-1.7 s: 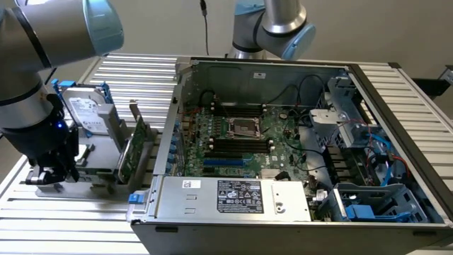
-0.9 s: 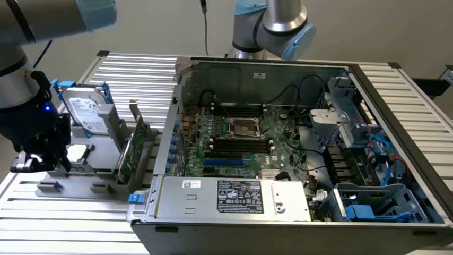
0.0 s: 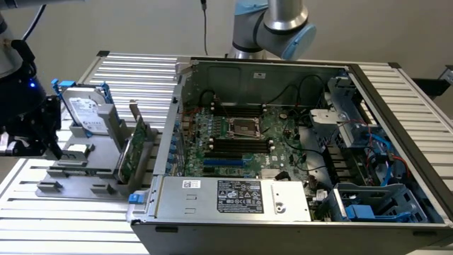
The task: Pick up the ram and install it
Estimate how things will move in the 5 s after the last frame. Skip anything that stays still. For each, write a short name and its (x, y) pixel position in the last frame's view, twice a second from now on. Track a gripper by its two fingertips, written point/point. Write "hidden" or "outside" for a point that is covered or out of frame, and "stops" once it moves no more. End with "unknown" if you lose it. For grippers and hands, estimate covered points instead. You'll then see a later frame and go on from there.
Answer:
green RAM stick: (42, 153) (49, 147) (57, 142) (65, 137) (75, 133) (85, 129) (95, 125) (108, 122) (122, 120) (136, 118) (151, 116)
gripper: (52, 158)/(51, 160) (54, 152)/(53, 154) (61, 147)/(60, 149) (68, 142)/(67, 144) (78, 137)/(77, 139) (90, 133)/(89, 135) (101, 129)/(100, 131) (114, 126)/(113, 128) (128, 124)/(127, 126) (143, 121)/(142, 123) (157, 120)/(157, 122)

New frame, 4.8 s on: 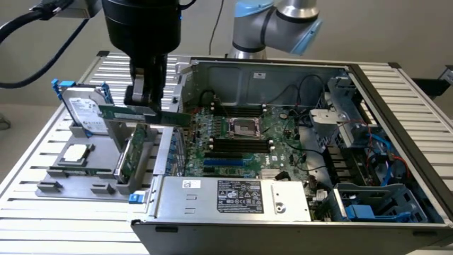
green RAM stick: (145, 116) (160, 115) (175, 114) (187, 110) (199, 107) (210, 103) (220, 98) (228, 95) (235, 92) (240, 90) (243, 88)
gripper: (151, 120)/(151, 122) (167, 119)/(166, 121) (182, 118)/(182, 120) (195, 116)/(195, 118) (206, 112)/(206, 114) (215, 107)/(215, 109) (224, 103)/(224, 104) (232, 99)/(232, 100) (240, 96)/(240, 98) (245, 94)/(245, 96) (249, 92)/(249, 93)

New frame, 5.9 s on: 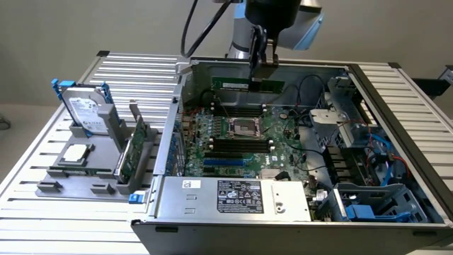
green RAM stick: (248, 85) (249, 85) (250, 86) (250, 88) (250, 89) (250, 89) (250, 89) (249, 91) (248, 97) (247, 102) (246, 106)
gripper: (251, 88)/(251, 90) (252, 87)/(252, 89) (253, 89)/(253, 90) (253, 91)/(253, 93) (253, 92)/(253, 93) (253, 92)/(253, 93) (253, 92)/(253, 93) (252, 93)/(253, 95) (252, 100)/(252, 101) (250, 104)/(251, 106) (249, 108)/(249, 109)

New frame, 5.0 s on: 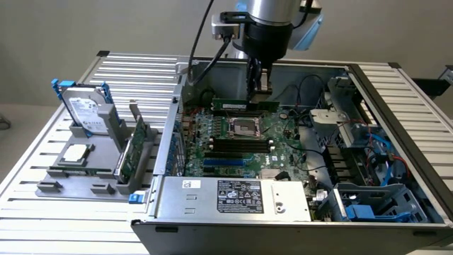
green RAM stick: (246, 106) (245, 109) (245, 112) (245, 115) (245, 118) (245, 120) (244, 123) (244, 127) (243, 130) (243, 133) (243, 136)
gripper: (249, 108)/(249, 109) (249, 111)/(249, 112) (249, 114)/(249, 115) (249, 117)/(249, 118) (249, 120)/(249, 121) (249, 123)/(249, 124) (248, 126)/(248, 127) (248, 129)/(248, 130) (247, 132)/(247, 133) (247, 136)/(247, 137) (246, 138)/(246, 140)

